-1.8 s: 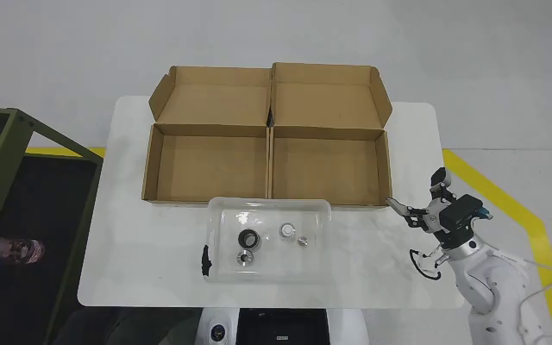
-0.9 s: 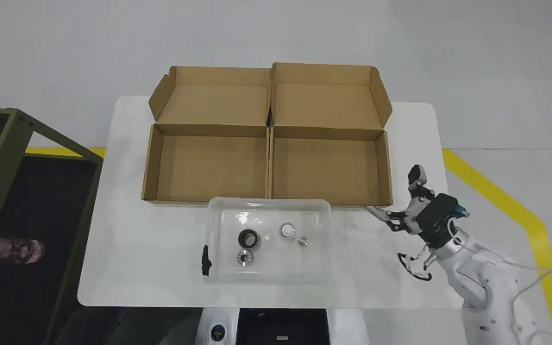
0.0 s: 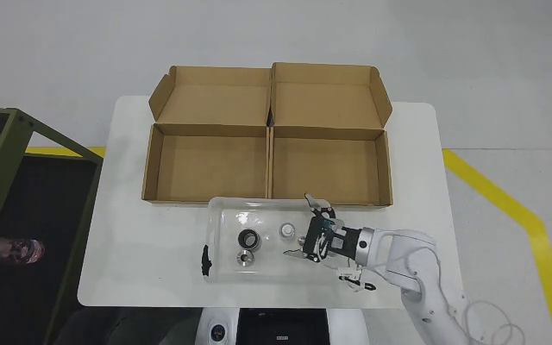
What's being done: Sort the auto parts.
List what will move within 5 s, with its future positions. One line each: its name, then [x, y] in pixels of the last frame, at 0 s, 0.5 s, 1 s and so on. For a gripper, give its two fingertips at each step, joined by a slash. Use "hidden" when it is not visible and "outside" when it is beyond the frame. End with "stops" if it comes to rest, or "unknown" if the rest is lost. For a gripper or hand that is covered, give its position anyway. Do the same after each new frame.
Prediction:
small white bottle: [287, 232] [287, 232] [287, 232] [279, 236] [284, 226] [308, 185] [302, 166] [297, 149] stops
robot's right gripper: [285, 256]/[302, 197] [275, 266]/[289, 208] [275, 249]/[282, 217] [270, 244]/[272, 228] [275, 234]/[278, 216] [298, 190]/[304, 173] [294, 172]/[300, 157] [287, 149]/[295, 138] [285, 147]/[293, 138] [280, 154]/[295, 136] [282, 161]/[301, 132]

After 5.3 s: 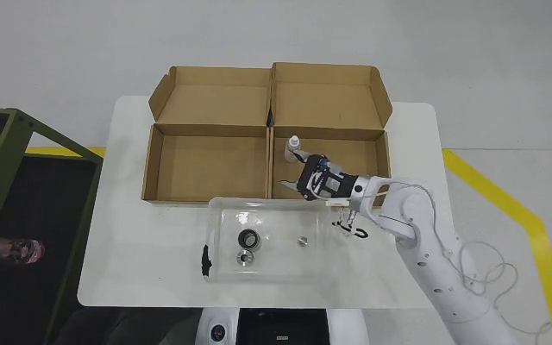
small metal plug: [303, 241] hidden [303, 241] [303, 241] [303, 241] [294, 243] [278, 236] [282, 221] [299, 194] [312, 166] hidden
robot's right gripper: [281, 184]/[294, 153] [278, 242]/[286, 200] [289, 257]/[293, 215] [296, 258]/[299, 218] [297, 252]/[298, 226] [291, 244]/[291, 237] [270, 243]/[271, 235] [275, 227]/[277, 219] [293, 197]/[295, 189] [305, 169]/[308, 162] [313, 158]/[316, 153]

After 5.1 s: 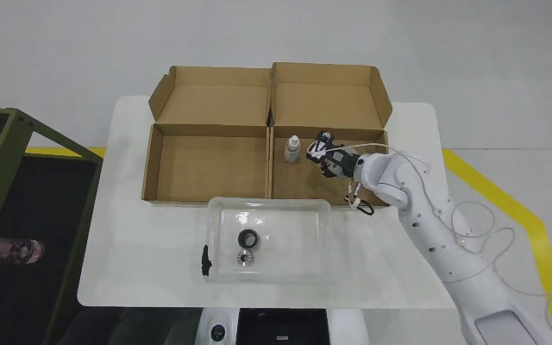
black cylindrical sleeve: [249, 240] [249, 240] [249, 240] [249, 240] [249, 240] [249, 240] [249, 238] [247, 233] [243, 230] [240, 227] [243, 218]
robot's right gripper: [313, 158]/[316, 153] [305, 163]/[314, 149] [302, 161]/[314, 140] [277, 209]/[284, 181] [253, 246]/[256, 216] [248, 254]/[251, 218] [248, 249]/[252, 210] [243, 246]/[248, 209] [240, 243]/[243, 215] [236, 243]/[238, 219] [238, 233]/[242, 206]

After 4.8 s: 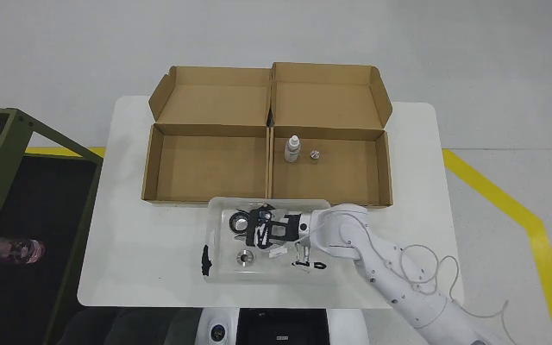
black cylindrical sleeve: [240, 223] [245, 209] [242, 185] [238, 159] [238, 153] hidden hidden hidden [247, 153] stops
robot's right gripper: [236, 237]/[239, 211] [240, 224]/[246, 198] [233, 199]/[242, 173] [230, 170]/[241, 148] [232, 162]/[244, 142] [232, 160]/[243, 141] [234, 161]/[245, 143] [230, 171]/[252, 134] [208, 187]/[225, 145] [221, 237]/[230, 195] [233, 272]/[237, 225]

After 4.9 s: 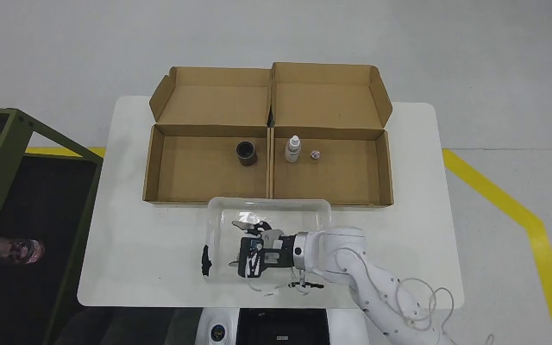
silver flanged bushing: hidden hidden hidden hidden [241, 223] [245, 214] [251, 198] [257, 183] [240, 176] [235, 172] hidden
robot's right gripper: [231, 268]/[236, 222] [237, 277]/[239, 232] [240, 269]/[241, 233] [236, 255]/[237, 238] [230, 245]/[232, 226] [249, 209]/[254, 188] [263, 189]/[269, 170] [244, 192]/[250, 173] [230, 184]/[236, 167] [225, 180]/[230, 164] [230, 178]/[234, 164]

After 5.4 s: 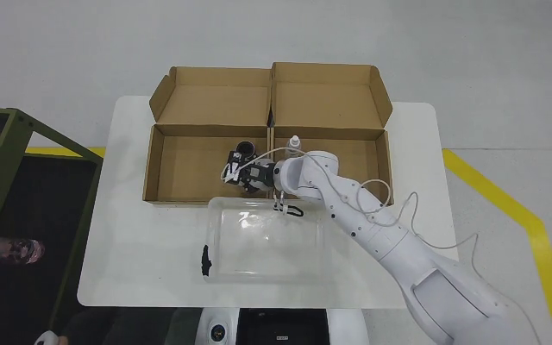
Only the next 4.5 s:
robot's right gripper: [233, 181]/[236, 166] [236, 185]/[241, 164] [223, 182]/[228, 157] [226, 189]/[234, 156] [287, 177]/[302, 146] [350, 179]/[380, 148] [382, 201]/[429, 169] [383, 206]/[432, 174] stops

